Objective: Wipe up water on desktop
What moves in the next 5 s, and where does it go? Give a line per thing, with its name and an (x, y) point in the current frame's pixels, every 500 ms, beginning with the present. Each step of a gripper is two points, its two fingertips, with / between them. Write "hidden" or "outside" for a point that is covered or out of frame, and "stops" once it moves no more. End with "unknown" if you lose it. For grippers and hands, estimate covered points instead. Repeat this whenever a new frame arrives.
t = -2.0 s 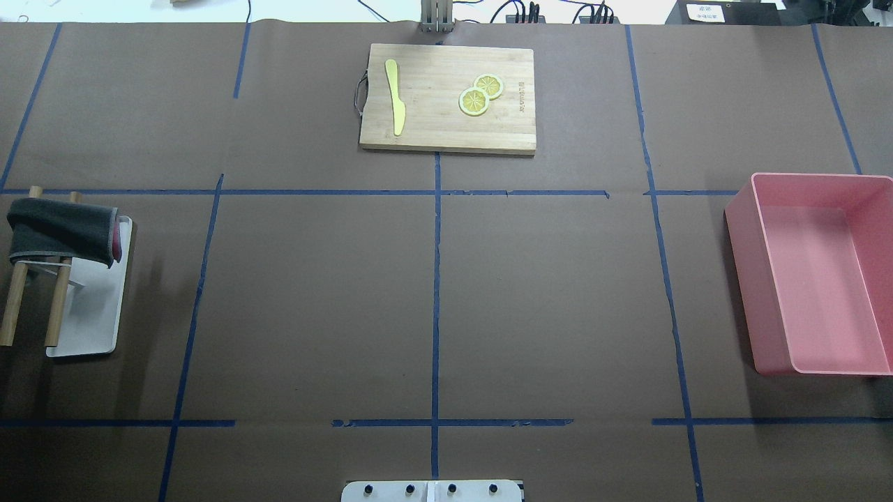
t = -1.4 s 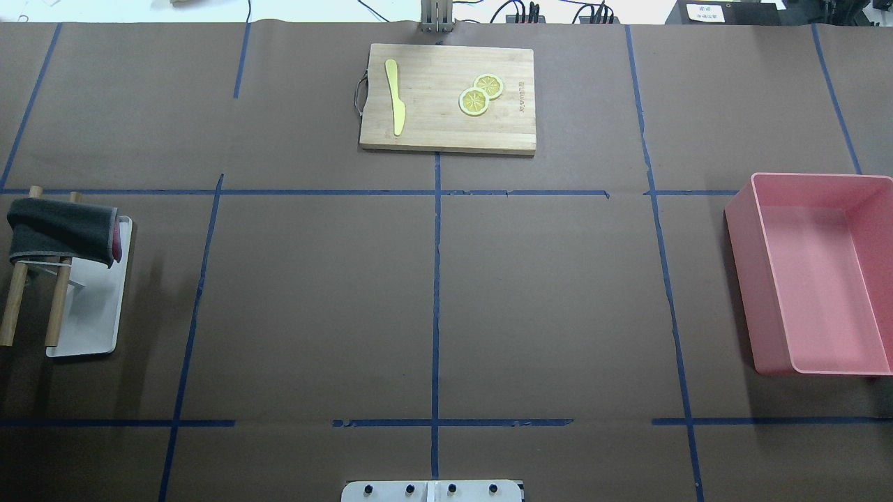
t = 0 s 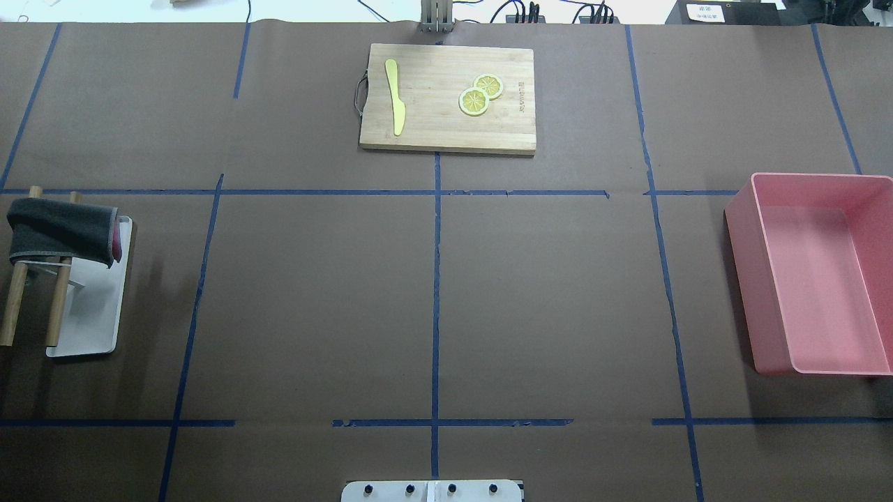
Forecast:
dark grey cloth: (64, 231) (64, 231) (64, 231) (64, 231) (64, 231) (64, 231) (64, 231) (63, 230) (63, 228) (62, 212) (80, 152)
robot's left gripper: outside outside outside/(20, 218) outside/(35, 219) (13, 235)/(44, 222) (25, 235)/(44, 226) (29, 234)/(43, 227) (38, 228)/(44, 225) (42, 224)/(43, 224) (28, 206)/(29, 205) (54, 136)/(54, 135)

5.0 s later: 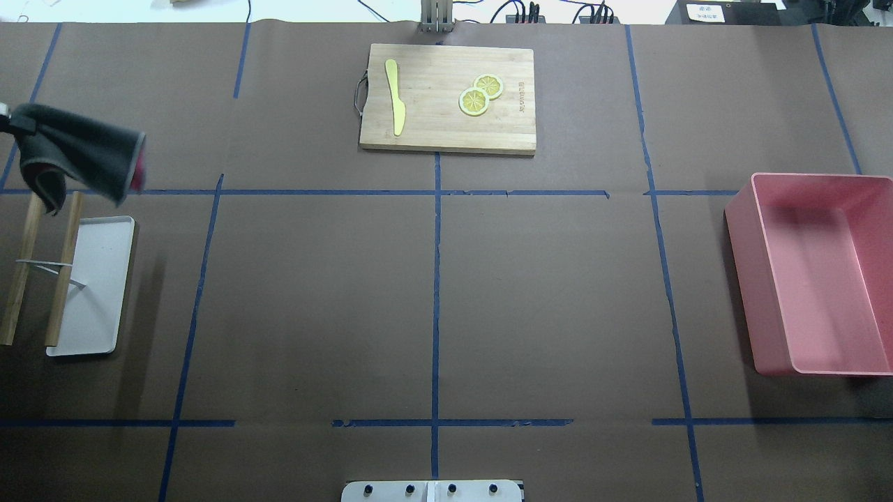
dark grey cloth: (78, 153) (122, 134) (166, 114) (215, 137) (282, 167) (338, 201) (368, 232) (380, 249) (386, 254) stops
robot's left gripper: (51, 140)/(52, 139) (94, 106)/(95, 105) (143, 105)/(144, 104) (208, 116)/(209, 115) (273, 152)/(274, 152) (320, 199)/(321, 199) (342, 220)/(343, 220) (365, 246)/(367, 246) stops
robot's right gripper: outside (858, 150)/outside (665, 107)/(710, 98) (493, 166)/(542, 143) (440, 229)/(488, 196) (423, 249)/(470, 213) (409, 265)/(457, 227) (400, 272)/(447, 234) (398, 284)/(441, 249) (405, 280)/(432, 258) (417, 269)/(419, 268)

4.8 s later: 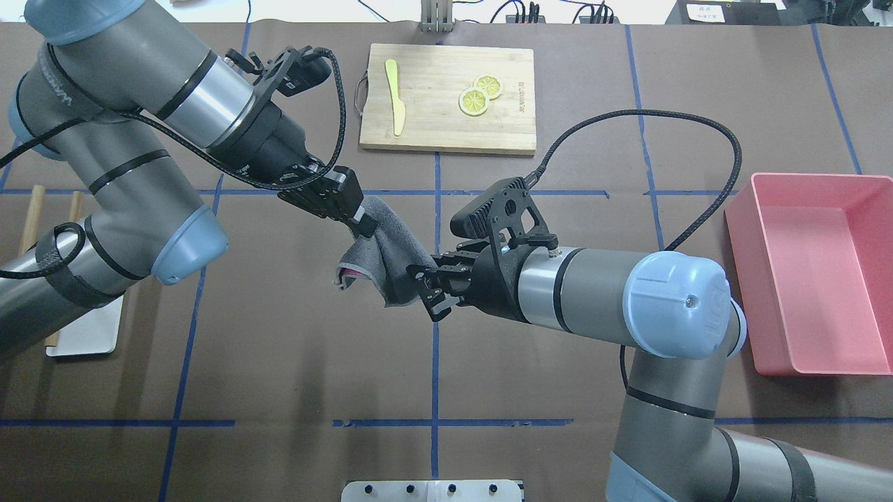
dark grey cloth: (388, 252) (387, 252) (395, 254) (431, 279) (449, 262) (513, 247) (549, 273) (575, 315) (560, 353) (565, 324) (594, 271)
robot's left gripper: (372, 246)/(373, 246) (372, 246)/(374, 246) (359, 244)/(387, 244) (346, 241)/(390, 239) (324, 218)/(369, 209) (238, 151)/(281, 132) (114, 85)/(156, 63) outside/(41, 89) outside outside outside
robot's right gripper: (413, 273)/(423, 265) (417, 268)/(418, 267) (417, 268)/(418, 267) (418, 266)/(420, 265) (464, 257)/(466, 256) (519, 242)/(521, 241) (553, 249)/(555, 249) (571, 302)/(573, 302) (560, 349)/(562, 348) (568, 292)/(570, 292) (616, 229)/(618, 229)

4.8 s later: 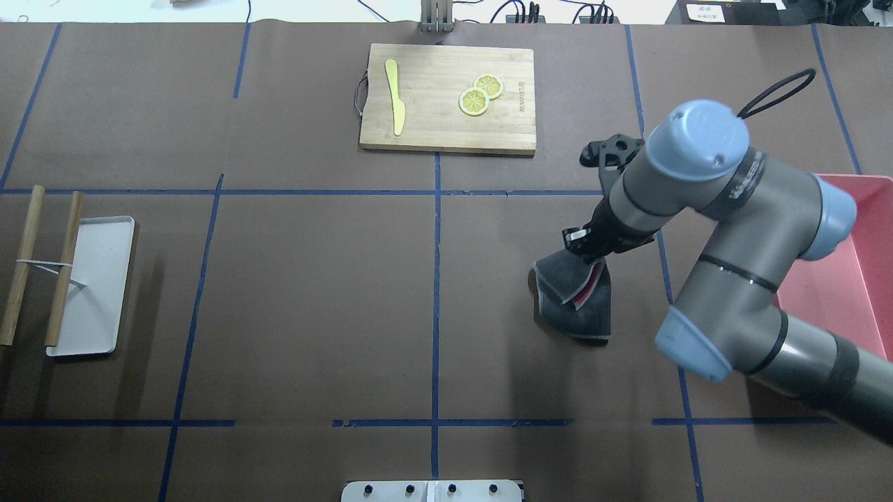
dark grey cloth: (573, 294) (627, 234) (632, 233) (603, 277) (568, 331) (557, 347) (573, 317) (613, 251) (644, 174) (740, 171) (832, 169)
robot's right gripper: (597, 249)/(598, 249) (650, 200)/(652, 200) (630, 227)/(632, 227) (581, 288)/(582, 288) (547, 365)/(548, 365) (556, 345)/(558, 345) (597, 280)/(599, 280) (632, 226)/(633, 226) (662, 161)/(664, 162) (764, 143)/(765, 143) outside

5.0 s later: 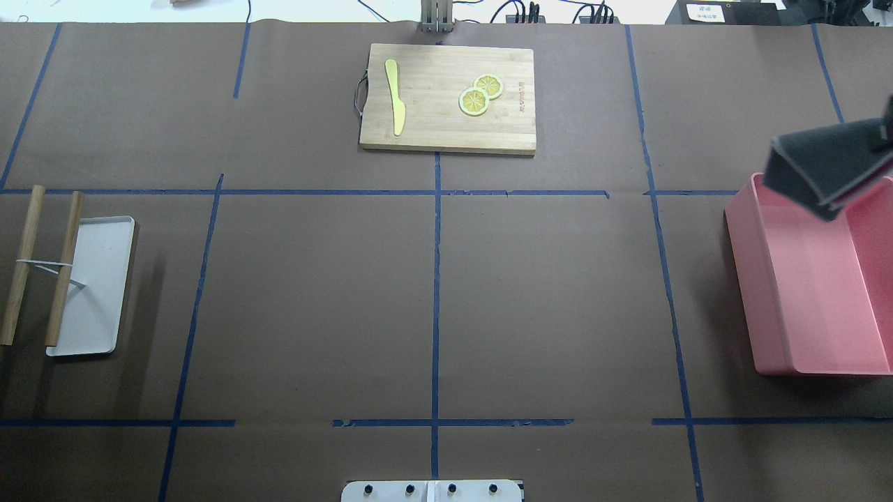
dark grey cloth: (829, 166) (880, 221) (869, 271) (853, 273) (830, 283) (806, 292) stops
robot's right gripper: outside outside outside (890, 249)/outside outside outside outside outside outside outside outside

